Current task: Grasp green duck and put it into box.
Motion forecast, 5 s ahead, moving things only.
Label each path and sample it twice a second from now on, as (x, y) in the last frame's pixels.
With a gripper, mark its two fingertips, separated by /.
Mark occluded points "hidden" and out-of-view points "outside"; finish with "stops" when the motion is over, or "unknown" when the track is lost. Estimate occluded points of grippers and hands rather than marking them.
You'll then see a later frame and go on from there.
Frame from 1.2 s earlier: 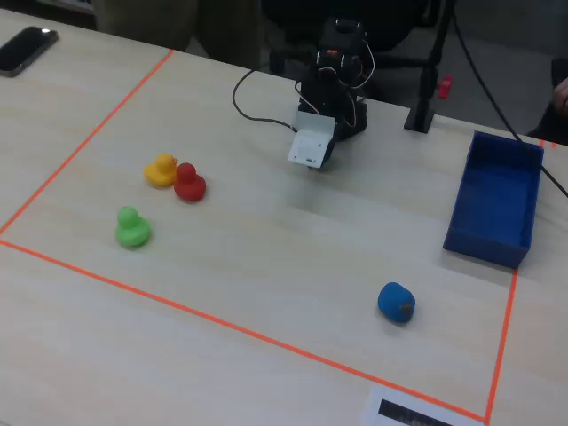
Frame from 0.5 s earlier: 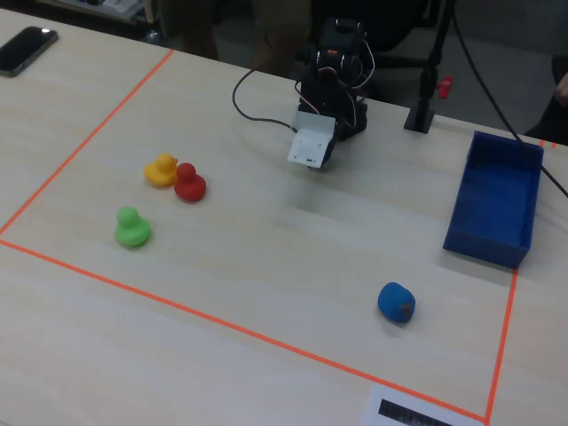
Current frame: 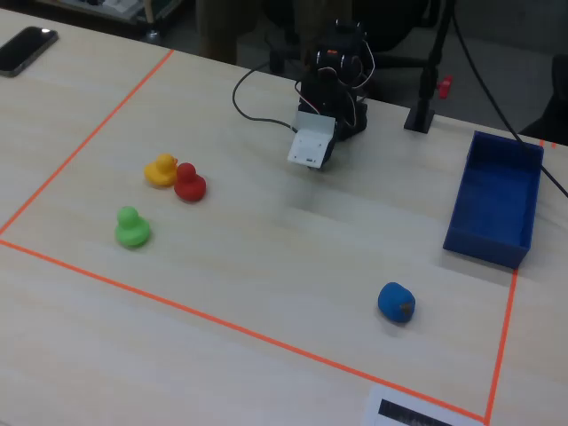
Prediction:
gripper: (312, 169)/(315, 170) (312, 169)/(315, 170) (309, 168)/(310, 168) (271, 151)/(281, 155) (145, 72)/(153, 79) (116, 117)/(125, 132) (119, 153)/(127, 169) (111, 177)/(122, 195) (115, 195)/(127, 214) (114, 204)/(127, 223) (117, 213)/(129, 231)

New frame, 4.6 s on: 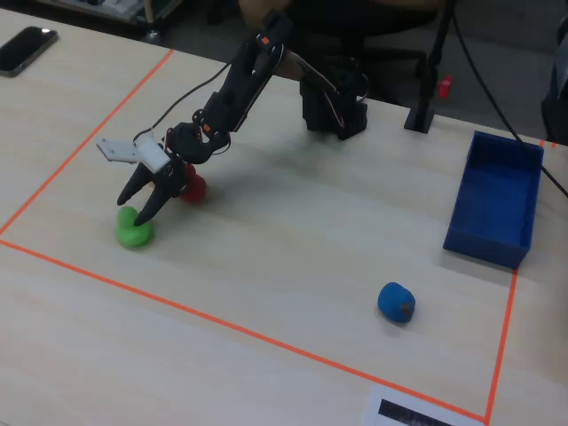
green rubber duck: (132, 228) (134, 228) (132, 224) (246, 200) (360, 176) (473, 153) hidden (509, 186) stops
gripper: (116, 207)/(128, 225) (116, 214)/(127, 231) (117, 217)/(120, 221) (137, 202)/(139, 205) (310, 178)/(314, 180) (459, 161)/(465, 162) (511, 168)/(518, 167) (501, 173)/(528, 173) (415, 117)/(415, 117) (312, 91)/(312, 91) (298, 169)/(298, 169)

